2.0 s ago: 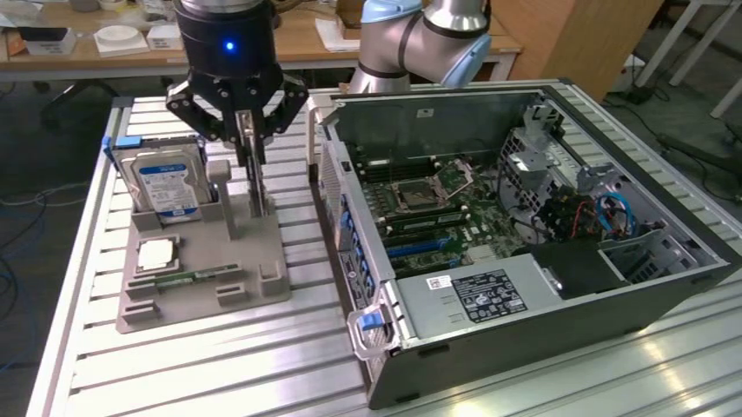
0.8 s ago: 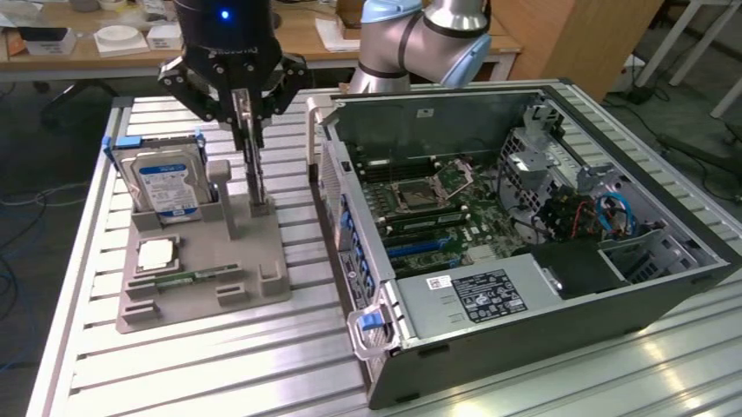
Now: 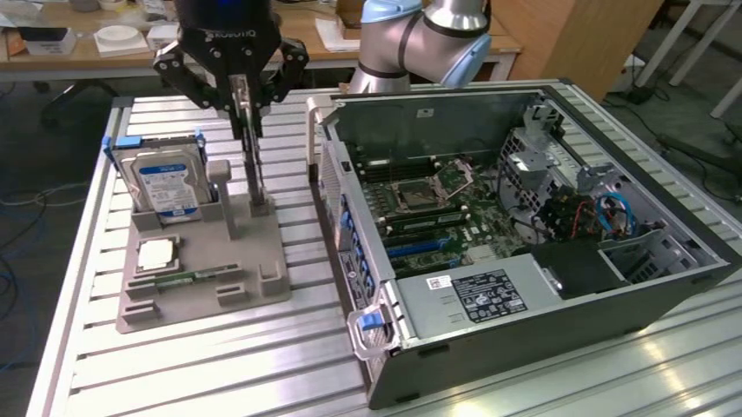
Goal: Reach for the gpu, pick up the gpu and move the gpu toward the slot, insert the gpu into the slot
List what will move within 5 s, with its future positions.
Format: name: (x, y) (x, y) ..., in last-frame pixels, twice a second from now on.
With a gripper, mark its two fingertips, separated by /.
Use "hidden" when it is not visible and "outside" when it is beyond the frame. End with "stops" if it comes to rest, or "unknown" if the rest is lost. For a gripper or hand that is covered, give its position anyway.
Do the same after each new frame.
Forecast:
graphics card: (248, 140) (247, 132) (248, 127) (253, 126) (260, 125) (268, 124) (274, 124) (280, 124) (286, 125) (299, 125) (311, 125)
gripper: (256, 135)/(240, 137) (255, 129)/(239, 130) (254, 124)/(238, 125) (259, 123)/(243, 125) (269, 123)/(253, 124) (274, 122)/(259, 123) (281, 122)/(265, 123) (286, 121)/(270, 122) (292, 124)/(277, 125) (304, 125)/(289, 125) (316, 124)/(301, 124)

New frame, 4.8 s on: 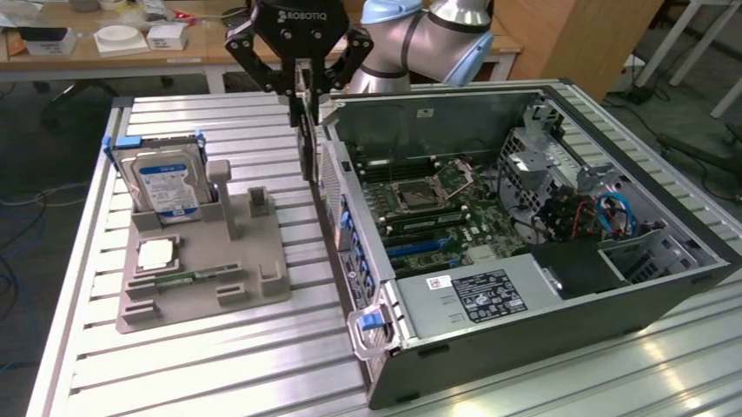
graphics card: (306, 125) (318, 124) (329, 123) (339, 123) (350, 122) (362, 122) (370, 122) (380, 120) (388, 120) (394, 120) (399, 119)
gripper: (311, 124)/(296, 125) (322, 123)/(307, 124) (333, 122)/(318, 123) (343, 122)/(328, 122) (353, 121)/(339, 121) (363, 120)/(349, 120) (373, 119)/(359, 120) (382, 118)/(368, 119) (390, 118)/(376, 118) (397, 117)/(383, 117) (402, 116)/(389, 117)

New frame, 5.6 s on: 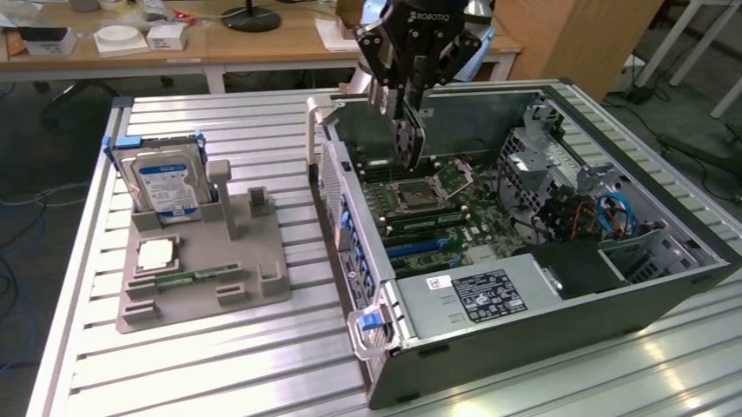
graphics card: (406, 118) (411, 118) (416, 117) (422, 116) (428, 115) (434, 114) stops
gripper: (408, 116)/(395, 116) (414, 115)/(401, 116) (420, 115)/(407, 116) (426, 114)/(414, 115) (434, 114)/(422, 114) (441, 113)/(429, 114) stops

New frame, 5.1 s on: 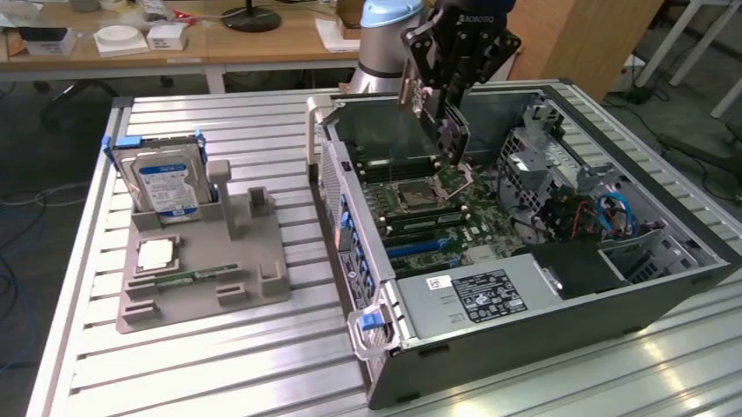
graphics card: (439, 114) (438, 113) (436, 112) (435, 111) (432, 111) (430, 111) (429, 111) (427, 112) stops

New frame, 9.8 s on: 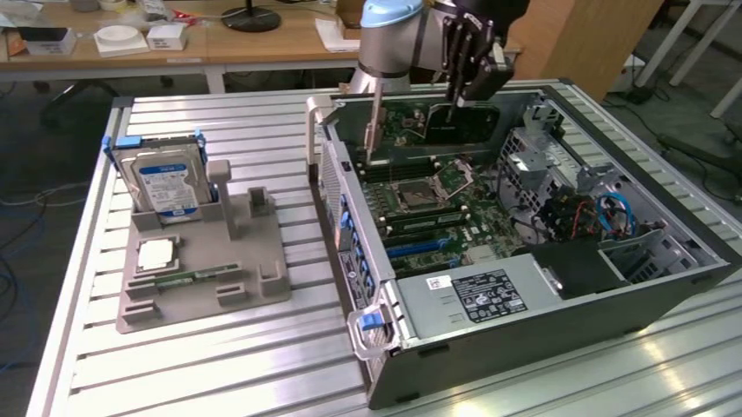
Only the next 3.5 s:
graphics card: (431, 124) (436, 124) (440, 125) (442, 126) (444, 129) (442, 133) (442, 136) (441, 140)
gripper: (450, 114)/(455, 122) (454, 115)/(459, 122) (457, 115)/(462, 123) (461, 115)/(466, 123) (461, 119)/(465, 127) (459, 123)/(464, 130) stops

